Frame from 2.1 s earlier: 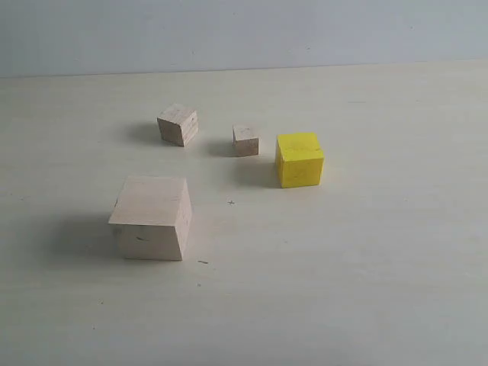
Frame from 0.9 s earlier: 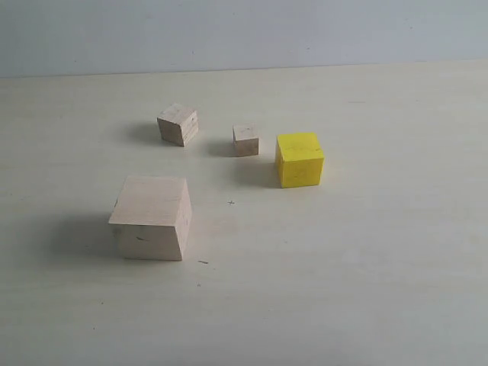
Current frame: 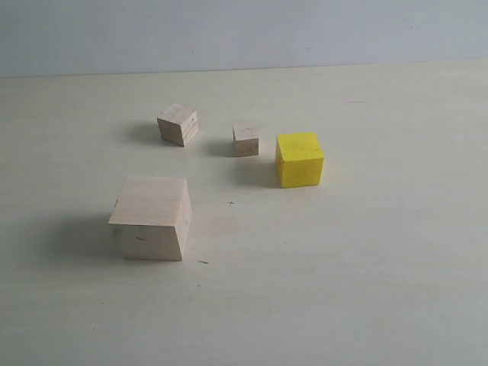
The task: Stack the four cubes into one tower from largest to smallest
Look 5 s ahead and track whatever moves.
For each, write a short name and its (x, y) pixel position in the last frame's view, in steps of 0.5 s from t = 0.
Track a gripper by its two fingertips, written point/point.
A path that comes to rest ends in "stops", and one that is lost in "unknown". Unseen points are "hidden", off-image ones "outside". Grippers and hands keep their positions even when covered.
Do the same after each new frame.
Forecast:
large wooden cube: (152, 218) (152, 218) (152, 218) (152, 218) (152, 218) (152, 218) (156, 216) (178, 205) (200, 193) (218, 184) (220, 181)
robot's left gripper: outside outside (16, 113)/(17, 113) (55, 154)/(56, 154) (79, 237)/(80, 237) (89, 228)/(113, 247) (109, 238)/(135, 261) (142, 226)/(165, 246) (181, 208)/(204, 229) (191, 192)/(220, 203) (192, 190)/(221, 200)
robot's right gripper: outside outside (438, 151)/(438, 151) (424, 128)/(424, 128) (431, 196)/(432, 196) stops

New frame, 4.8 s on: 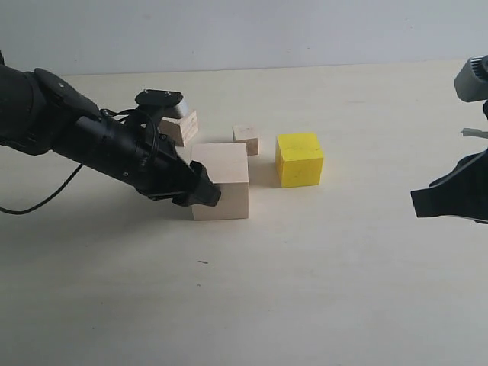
robot's left gripper: (192, 190)/(221, 200) (193, 198)/(225, 211) (176, 187)/(206, 210) (169, 183)/(201, 207) (167, 178)/(201, 200) (167, 177)/(201, 198) (167, 176)/(201, 197) (129, 165)/(165, 191) (52, 106)/(74, 120) outside/(23, 141) outside/(23, 143)
robot's right gripper: (434, 197)/(434, 197) (434, 197)/(434, 197) (434, 197)/(434, 197) (434, 197)/(434, 197) (434, 197)/(434, 197) (434, 197)/(434, 197) (434, 197)/(434, 197) (434, 197)/(434, 197) (390, 107)/(414, 101) (307, 75)/(360, 65) (281, 120)/(327, 115)

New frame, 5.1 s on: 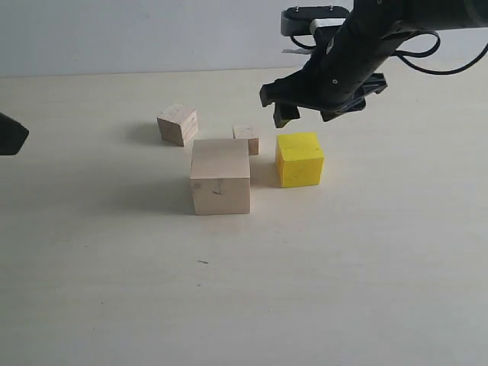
yellow cube: (300, 159) (305, 157) (310, 154) (317, 131) (255, 108) (229, 131) (226, 128) (226, 131) (226, 131) (224, 138) (224, 138)
robot's right gripper: (277, 123)/(323, 119) (274, 146)/(317, 143) (284, 159)/(324, 155) (289, 124)/(337, 122) (221, 98)/(276, 100) (199, 120)/(249, 124) (199, 120)/(249, 124) (197, 121)/(246, 125) (197, 121)/(247, 125) (197, 127)/(246, 131) (196, 127)/(244, 130)

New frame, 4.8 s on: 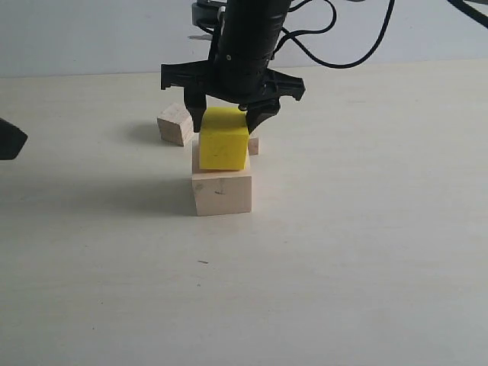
robot's right gripper: (196, 128)/(245, 132) (197, 129)/(245, 132) (193, 130)/(246, 133) (195, 140)/(255, 142) (184, 119)/(247, 122) (190, 115)/(253, 116) (187, 126)/(249, 127) (184, 134)/(246, 136) (181, 135)/(243, 137) (181, 135)/(243, 137) (183, 112)/(247, 112)

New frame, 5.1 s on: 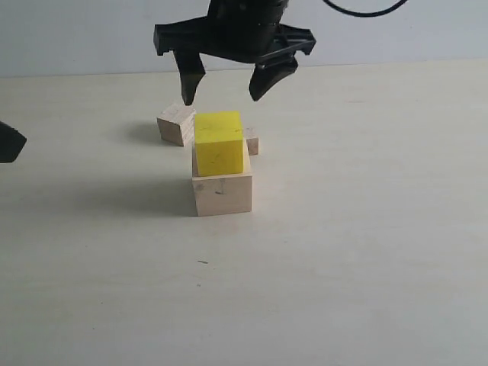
medium wooden cube: (178, 125) (178, 125) (178, 125) (178, 125) (178, 125) (178, 125) (178, 125) (172, 115) (142, 62) (135, 30) (165, 50)
robot's left gripper: outside/(20, 150) (7, 166)/(48, 192) (42, 166)/(82, 181) (15, 86)/(62, 92) (70, 61)/(110, 63) (151, 76)/(188, 88) (167, 103)/(201, 118) (170, 113)/(194, 124) (138, 55)/(165, 68) (121, 17)/(153, 21) (148, 41)/(185, 45)
robot's right gripper: (185, 101)/(250, 98) (311, 52)/(347, 48) (249, 104)/(286, 113) (307, 79)/(323, 85) outside outside stops

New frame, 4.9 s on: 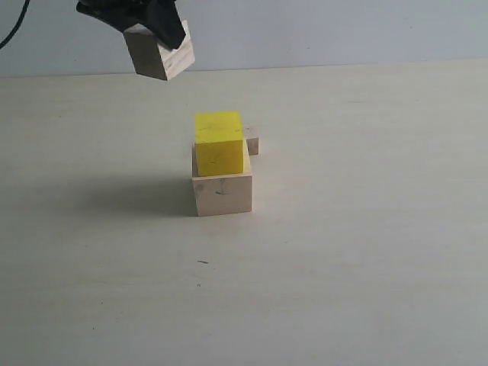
medium wooden cube: (159, 49) (189, 53) (202, 72) (215, 91) (218, 87) (214, 84) (213, 99) (212, 103) (213, 103) stops
robot's left gripper: (146, 37)/(182, 42) (173, 43)/(216, 41) (189, 53)/(227, 65) (222, 70)/(228, 105) (213, 58)/(219, 86) (219, 68)/(221, 94) (216, 83)/(217, 109) (218, 81)/(219, 109) (218, 85)/(221, 112) stops

